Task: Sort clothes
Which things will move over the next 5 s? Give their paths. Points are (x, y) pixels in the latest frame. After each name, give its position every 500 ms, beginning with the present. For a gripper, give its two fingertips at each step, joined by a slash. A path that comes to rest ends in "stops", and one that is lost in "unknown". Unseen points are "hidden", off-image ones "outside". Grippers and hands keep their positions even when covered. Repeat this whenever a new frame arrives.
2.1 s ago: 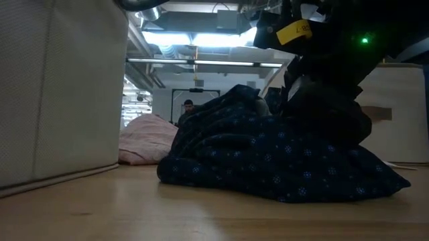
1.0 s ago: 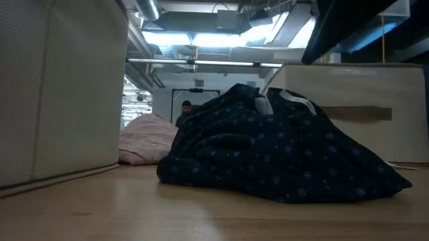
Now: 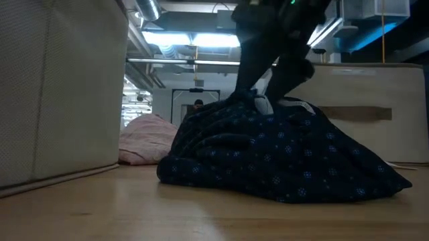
navy patterned shirt: (276, 151) (276, 152) (275, 153) (274, 154) (277, 156) (276, 145) (218, 95) (143, 44) hidden hidden hidden
right gripper: (264, 109)/(236, 104) (257, 128)/(237, 124) (251, 147)/(238, 144) (246, 159)/(237, 156) (247, 156)/(239, 153) (252, 126)/(243, 124) outside outside outside outside outside

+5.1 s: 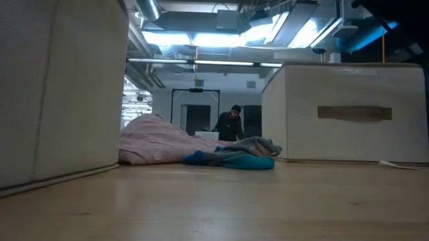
right gripper: outside outside outside (182, 70)/(151, 65) (145, 53)/(140, 58) (107, 36)/(128, 52) (70, 19)/(117, 46) (74, 21)/(120, 45) (191, 90)/(205, 97) (256, 124)/(252, 121) (249, 126)/(244, 122)

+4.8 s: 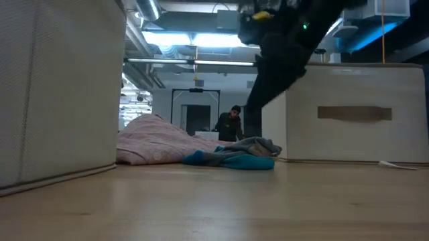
gray and blue sock: (233, 151) (231, 152) (231, 152) (212, 108) (200, 80) (191, 62) (185, 50) (182, 49) hidden hidden hidden
left gripper: outside outside outside outside outside outside (188, 37)/(195, 34) (190, 47)/(195, 43) outside outside outside
right gripper: (250, 114)/(245, 110) (247, 143)/(243, 140) (247, 155)/(240, 151) (234, 94)/(229, 90) (223, 61)/(218, 57) (212, 46)/(208, 42) (204, 37)/(200, 33) (201, 36)/(197, 32) (231, 59)/(225, 53) (261, 81)/(253, 74) (263, 92)/(253, 84)

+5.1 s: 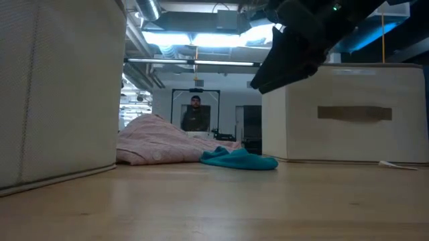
teal sock: (239, 160) (239, 160) (239, 160) (246, 162) (246, 162) (224, 122) (203, 82) (181, 42) (168, 23) (147, 1) hidden
left gripper: outside outside outside outside outside outside outside (165, 17)/(170, 12) (176, 20)/(181, 16) outside outside
right gripper: (262, 93)/(251, 86) (256, 98)/(245, 91) (246, 149)/(241, 141) (251, 161)/(243, 149) (250, 170)/(244, 153) (233, 120)/(229, 107) (216, 69)/(213, 60) (197, 22)/(196, 16) (188, 1)/(193, 0) outside (221, 44)/(215, 33)

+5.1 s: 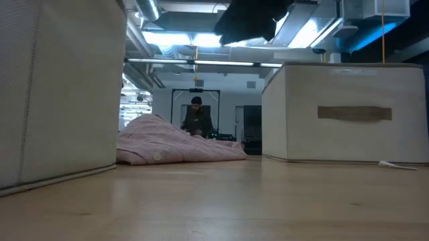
pink striped shirt: (169, 144) (169, 144) (169, 144) (170, 144) (171, 144) (179, 142) (216, 143) (211, 154) (213, 158) (211, 156) (211, 153)
right gripper: (221, 44)/(215, 33) (219, 65)/(212, 56) (216, 74)/(204, 65) (209, 99)/(191, 91) (200, 139)/(178, 135) (197, 153)/(189, 148) (238, 153)/(229, 149) (252, 88)/(245, 72) (233, 139)/(207, 133) (225, 161)/(211, 157) (221, 160)/(214, 157)

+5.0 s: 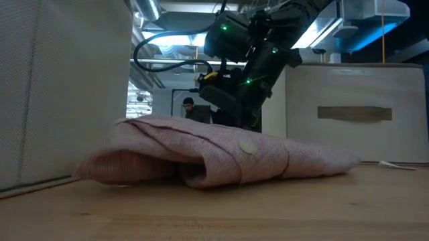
pink striped shirt: (211, 153) (211, 153) (223, 144) (242, 122) (238, 58) (250, 14) hidden hidden hidden hidden hidden
right gripper: (221, 160)/(214, 157) (222, 160)/(214, 157) (229, 136)/(222, 133) (231, 78)/(226, 74) outside outside outside outside outside outside outside

